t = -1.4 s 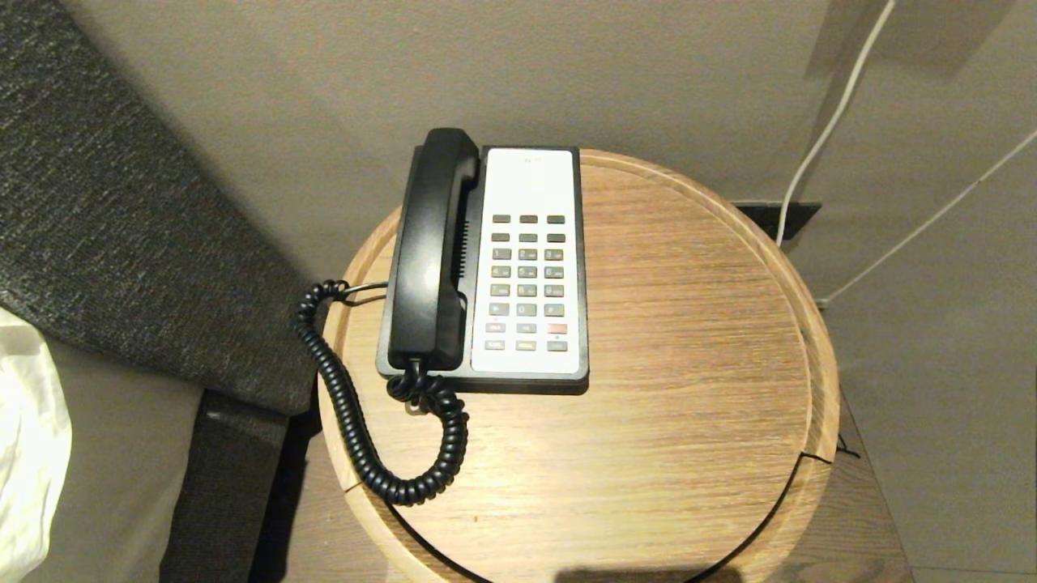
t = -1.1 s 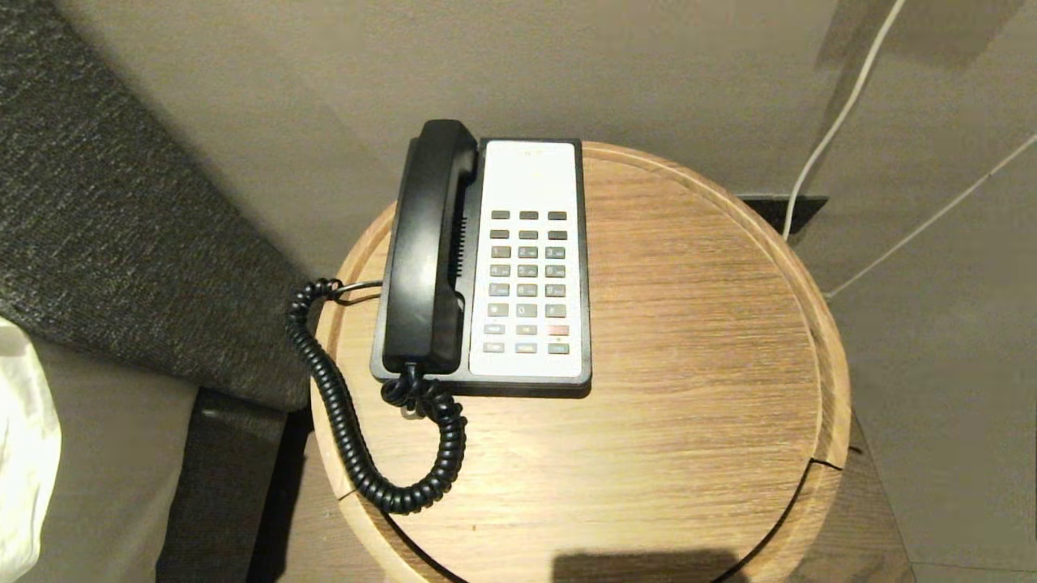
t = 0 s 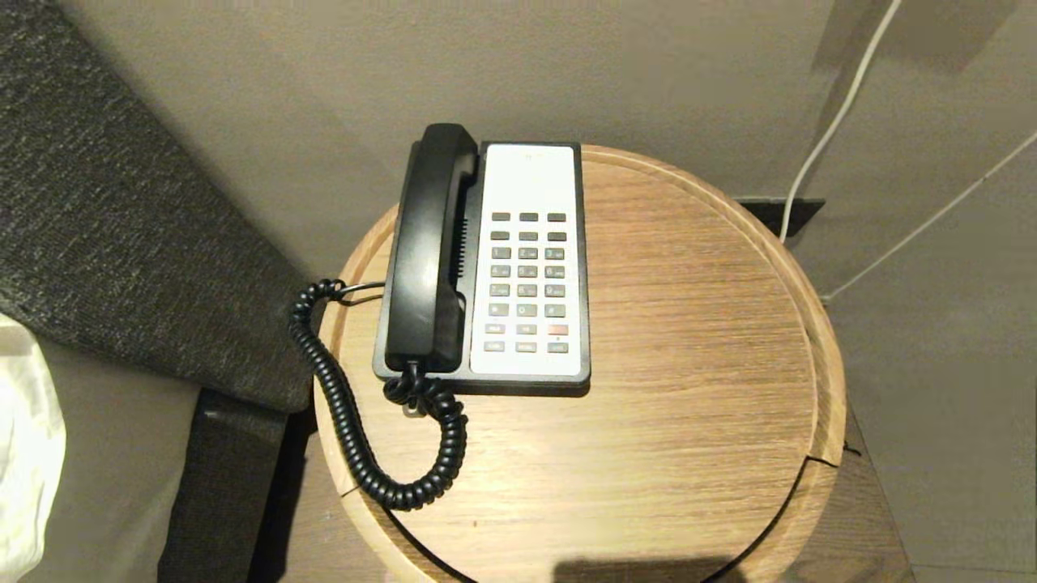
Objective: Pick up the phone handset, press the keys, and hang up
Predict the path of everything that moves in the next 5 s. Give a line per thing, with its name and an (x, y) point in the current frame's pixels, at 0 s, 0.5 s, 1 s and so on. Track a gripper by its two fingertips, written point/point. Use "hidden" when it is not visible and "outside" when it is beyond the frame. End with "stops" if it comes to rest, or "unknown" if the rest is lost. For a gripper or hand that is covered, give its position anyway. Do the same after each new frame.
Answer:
robot's left gripper: outside outside outside outside (214, 214)/(217, 195) (319, 228)/(397, 237) (337, 184)/(442, 201) (293, 185)/(405, 234) (326, 182)/(460, 208) (356, 213)/(494, 217) (379, 221)/(511, 224)

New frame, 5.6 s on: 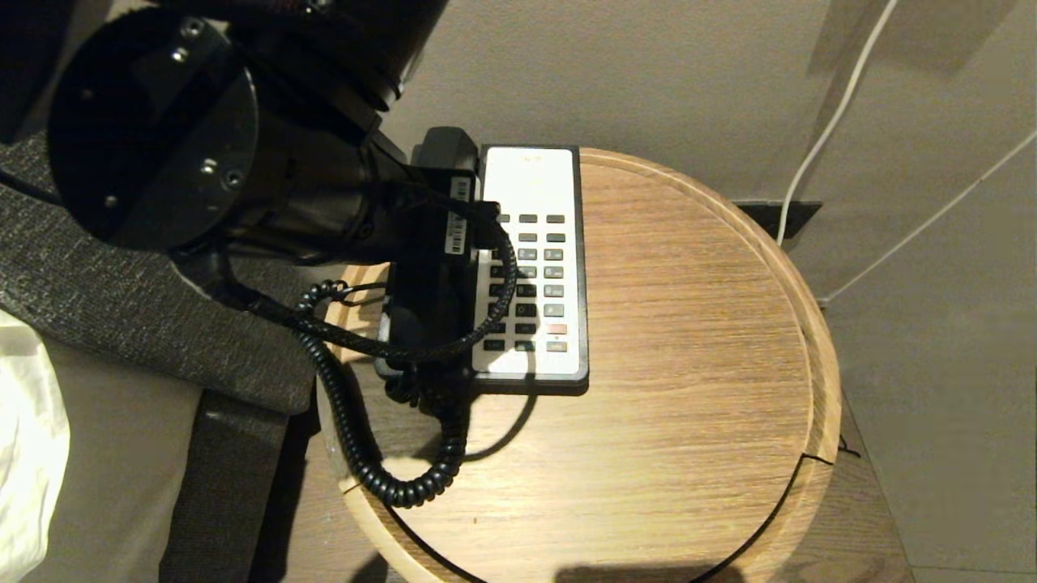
black phone handset: (433, 248) (433, 248) (433, 248) (425, 245) (402, 228) (372, 203) (281, 179) (94, 219) hidden hidden hidden
robot's left gripper: (370, 231)/(497, 239) (368, 239)/(494, 248) (388, 239)/(471, 244) (404, 240)/(452, 243) (386, 224)/(435, 225) (356, 200)/(409, 199) (295, 156)/(352, 143) (140, 178)/(174, 132) outside stops

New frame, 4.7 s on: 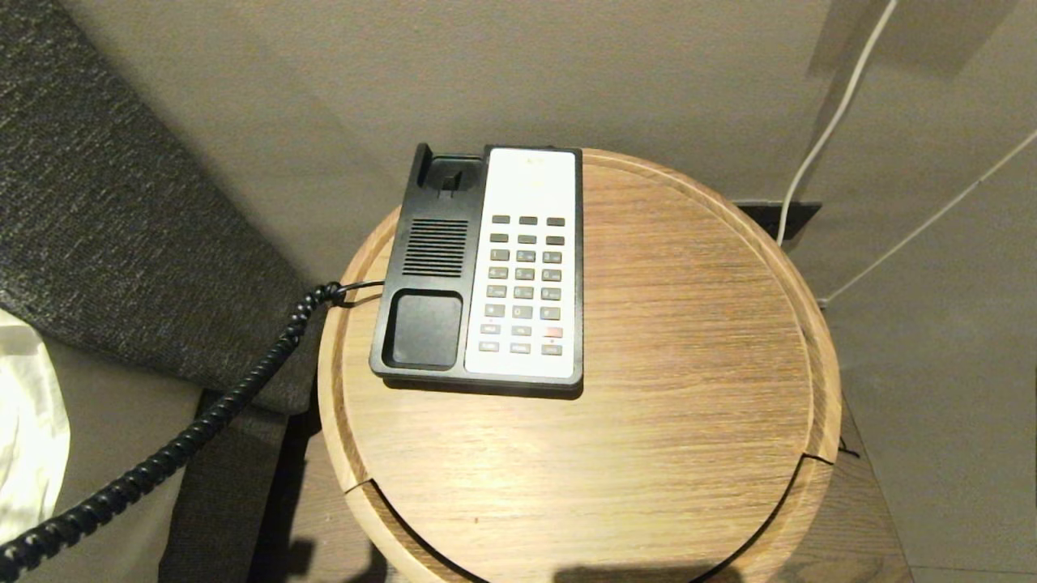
robot's right gripper: outside outside (920, 193)/(921, 193) (638, 211)/(640, 212) (559, 239)/(562, 240) (541, 231)/(543, 232) (532, 240)/(535, 241) (533, 242)/(535, 242) (538, 232)/(541, 233) (538, 241)/(541, 242) (550, 232)/(552, 233)

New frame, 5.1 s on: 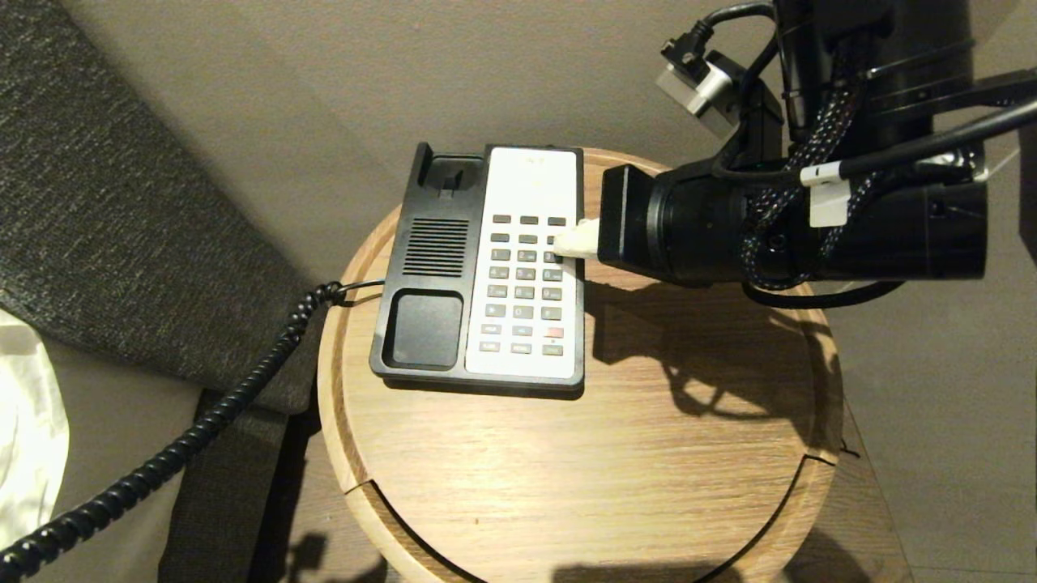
robot's right gripper: (550, 231)/(552, 232) (535, 235)/(537, 236) (532, 252)/(534, 253) (529, 259)/(531, 259) (543, 258)/(545, 258) (558, 260)/(560, 260) (561, 262)/(563, 263) (550, 271)/(552, 271) (551, 285)/(554, 285) stops

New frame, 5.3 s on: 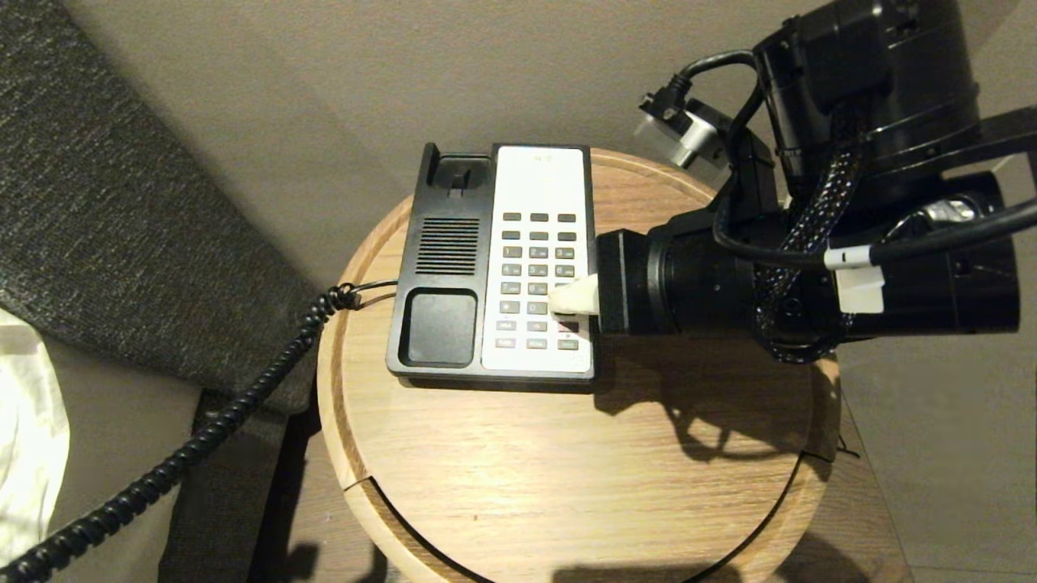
robot's right gripper: (552, 288)/(554, 288) (559, 294)/(561, 294) (561, 274)/(563, 275) (562, 296)/(564, 297) (565, 327)/(567, 327) (557, 332)/(559, 332) (558, 330)/(560, 330) (566, 322)/(569, 322) (570, 318)/(573, 318) (586, 310)/(588, 310) (679, 314)/(681, 315)

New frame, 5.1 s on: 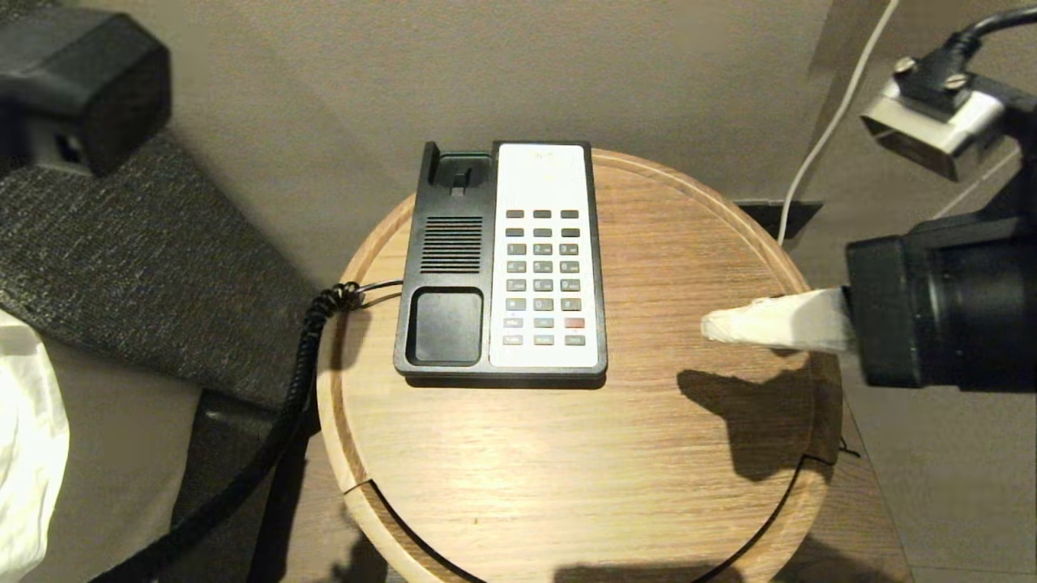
black phone handset: (8, 243) (235, 233) (354, 208) (403, 214) (422, 233) (421, 237) (426, 235) (436, 238) stops
robot's left gripper: outside (252, 220)/(299, 204) (345, 210)/(399, 208) (396, 204)/(448, 204) (404, 229)/(453, 232) (404, 231)/(453, 234) (409, 229)/(458, 232) (420, 234)/(468, 237) (425, 240)/(473, 243) (412, 241)/(504, 247) (399, 231)/(517, 234)
robot's right gripper: (697, 314)/(699, 314) (861, 337)/(862, 337) (994, 385)/(994, 384) outside outside outside outside outside outside outside outside

